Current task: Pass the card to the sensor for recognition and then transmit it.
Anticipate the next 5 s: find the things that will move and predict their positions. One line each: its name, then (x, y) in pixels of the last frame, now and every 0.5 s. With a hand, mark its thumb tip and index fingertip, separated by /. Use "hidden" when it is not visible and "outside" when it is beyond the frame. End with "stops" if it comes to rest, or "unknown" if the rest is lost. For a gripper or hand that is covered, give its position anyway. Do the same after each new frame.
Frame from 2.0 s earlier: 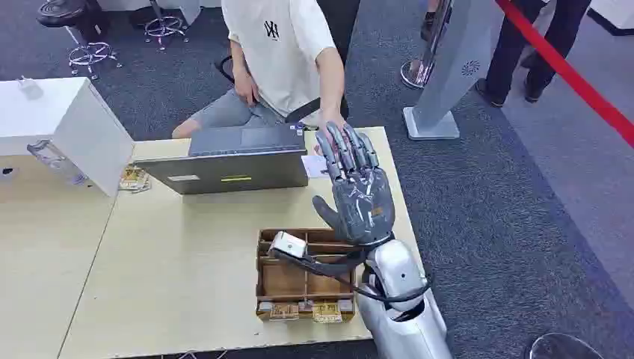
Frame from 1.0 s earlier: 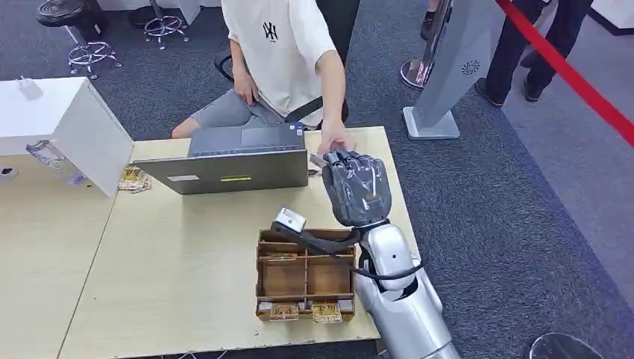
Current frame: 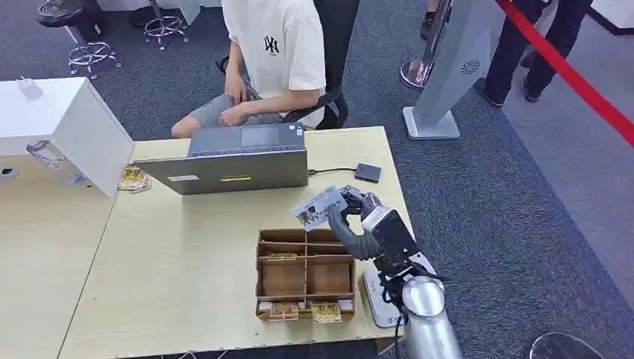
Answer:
white ID card: (319, 207) (344, 226) (401, 232) (406, 244) (412, 256) (417, 268) (392, 264) (387, 264) (393, 268) stops
robot hand: (333, 210)/(341, 194) (357, 229)/(365, 213) (410, 235)/(417, 219) (416, 245)/(421, 230) (421, 256)/(426, 240) (427, 266)/(430, 251) (399, 258)/(402, 245) (393, 259)/(395, 245) (401, 262)/(402, 248) stops
human hand on the right: (222, 115)/(220, 122) (215, 118)/(213, 125) (205, 110)/(208, 121) (218, 113)/(220, 123) (230, 117)/(232, 124) (243, 120)/(244, 126) (233, 121)/(234, 127) (215, 115)/(218, 125) (207, 104)/(209, 114) (210, 112)/(214, 122) (228, 119)/(230, 127)

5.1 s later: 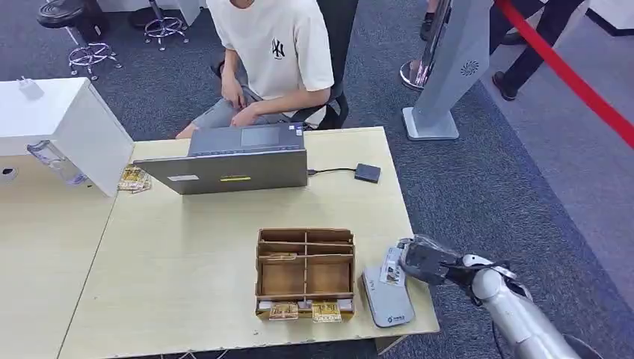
white ID card: (394, 267) (399, 201) (422, 160) (365, 155) (285, 157) (252, 149) (220, 105) (215, 97) (223, 103) (221, 85) (220, 65)
robot hand: (401, 261)/(401, 246) (408, 203)/(414, 188) (433, 166)/(442, 154) (378, 161)/(383, 148) (291, 162)/(291, 149) (266, 158)/(262, 143) (268, 173)/(252, 128) (279, 208)/(278, 141) (293, 229)/(306, 166) (304, 235)/(311, 193) (307, 241)/(305, 219)
human hand on the left: (244, 104)/(238, 109) (245, 105)/(239, 111) (238, 96)/(234, 104) (240, 95)/(234, 101) (242, 99)/(236, 103) (241, 96)/(235, 101) (225, 82)/(217, 87) (222, 92)/(214, 98) (227, 98)/(219, 105) (225, 81)/(217, 87) (223, 60)/(215, 66)
human hand on the right: (233, 120)/(234, 127) (234, 121)/(235, 127) (219, 91)/(218, 97) (262, 84)/(264, 94) (280, 114)/(289, 125) (251, 133)/(258, 144) (217, 103)/(220, 111) (217, 98)/(219, 105) (224, 104)/(225, 112) (218, 88)/(217, 97) (214, 67)/(210, 76)

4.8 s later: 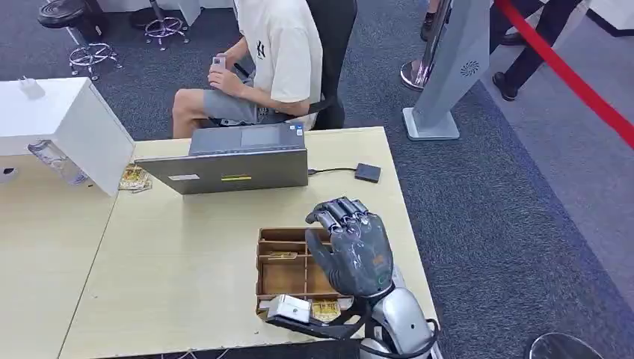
white ID card: (219, 65) (222, 65) (221, 70) (219, 72) (220, 69) hidden hidden hidden (220, 89) hidden hidden
robot hand: (309, 233)/(308, 218) (302, 254)/(298, 220) (303, 258)/(299, 219) (312, 259)/(308, 225) (318, 266)/(313, 231) (321, 270)/(318, 238) (325, 266)/(323, 233) (324, 267)/(323, 235) (321, 269)/(317, 242) (325, 262)/(324, 249) (326, 259)/(327, 247)
human hand on the left: (223, 60)/(215, 65) (224, 61)/(215, 67) (223, 66)/(215, 72) (223, 67)/(213, 71) (220, 61)/(213, 68) (225, 55)/(212, 61) (224, 58)/(211, 61) (220, 64)/(205, 65) (219, 74)/(201, 78) (226, 79)/(207, 88) (223, 75)/(205, 84)
human hand on the right: (213, 68)/(209, 77) (216, 66)/(212, 74) (218, 72)/(216, 80) (220, 77)/(219, 87) (217, 72)/(215, 81) (215, 64)/(212, 73) (216, 64)/(214, 73) (220, 66)/(216, 74) (227, 74)/(219, 82) (232, 80)/(223, 88) (225, 80)/(220, 90)

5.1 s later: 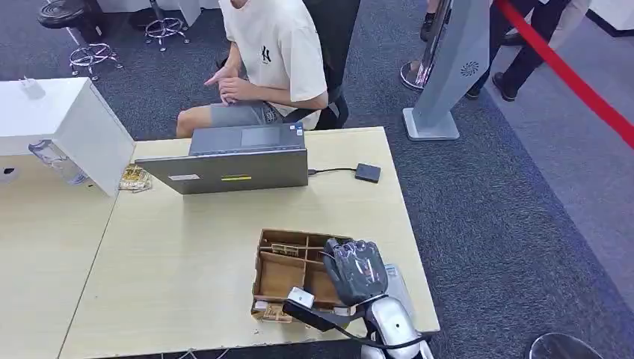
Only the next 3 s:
white ID card: hidden hidden (246, 80) (317, 110) (315, 107) (290, 94) (266, 81)
yellow printed card: (332, 256) (350, 224) (355, 221) (330, 193) (299, 157) (270, 120) (241, 83)
robot hand: (326, 259)/(327, 247) (354, 221)/(354, 211) (362, 220)/(361, 209) (329, 198)/(328, 189) (303, 182)/(299, 158) (281, 170)/(274, 125) (260, 158)/(249, 92)
human hand on the left: (222, 74)/(205, 83) (199, 2)/(188, 3) outside outside outside outside outside
human hand on the right: (224, 80)/(220, 90) (216, 83)/(212, 91) (235, 82)/(235, 90) (309, 115)/(312, 128) (305, 112)/(309, 125) (278, 99)/(283, 109) (252, 85)/(257, 94)

